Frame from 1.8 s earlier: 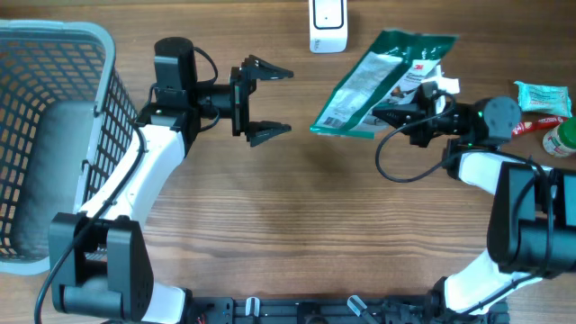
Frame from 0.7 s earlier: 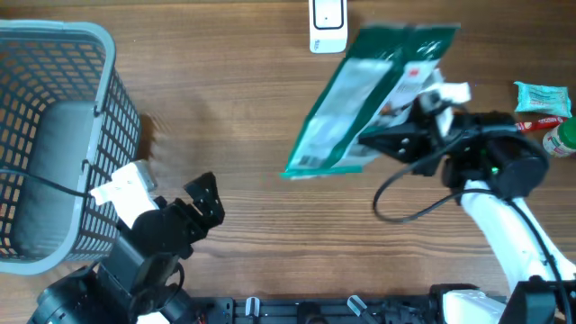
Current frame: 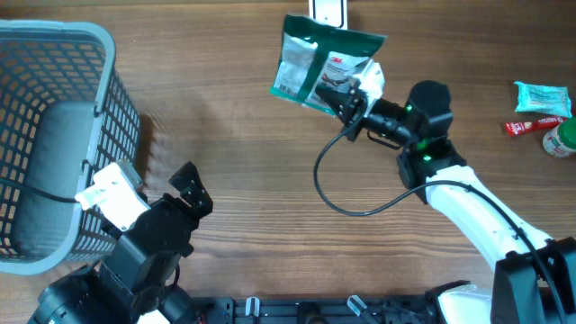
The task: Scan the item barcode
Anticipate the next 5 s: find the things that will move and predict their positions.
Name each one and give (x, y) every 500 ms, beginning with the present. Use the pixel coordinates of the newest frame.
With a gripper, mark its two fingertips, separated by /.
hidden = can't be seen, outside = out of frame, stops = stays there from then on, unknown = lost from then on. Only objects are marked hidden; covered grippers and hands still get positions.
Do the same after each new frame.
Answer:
green and white pouch: (326, 64) (315, 18) (313, 11) (384, 10) hidden hidden (573, 66) hidden hidden hidden hidden
robot's right gripper: (318, 88)/(318, 87) (336, 40)/(337, 40) (322, 20)/(322, 19) (359, 9)/(359, 9) outside outside outside (495, 23)/(550, 40) (470, 83)/(507, 106) (495, 122)/(538, 138) (470, 152)/(506, 155)

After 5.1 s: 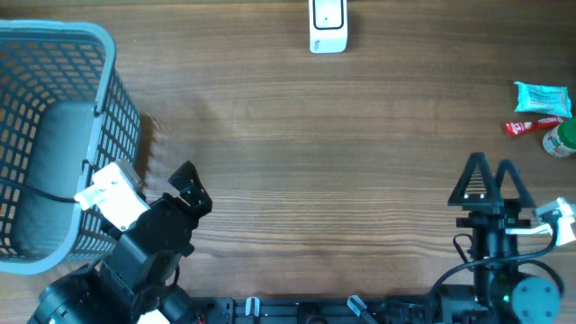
robot's left gripper: (142, 193)/(189, 166) (142, 193)/(189, 166) (142, 193)/(189, 166) (142, 193)/(189, 166) (142, 193)/(189, 166) (142, 193)/(189, 166) (142, 193)/(189, 166) (147, 133)/(192, 118) (162, 160)/(210, 168) (155, 176)/(197, 169) (147, 177)/(191, 169)
robot's right gripper: (475, 153)/(503, 159) (450, 153)/(474, 156) (427, 160)/(461, 168) (414, 165)/(458, 165) stops

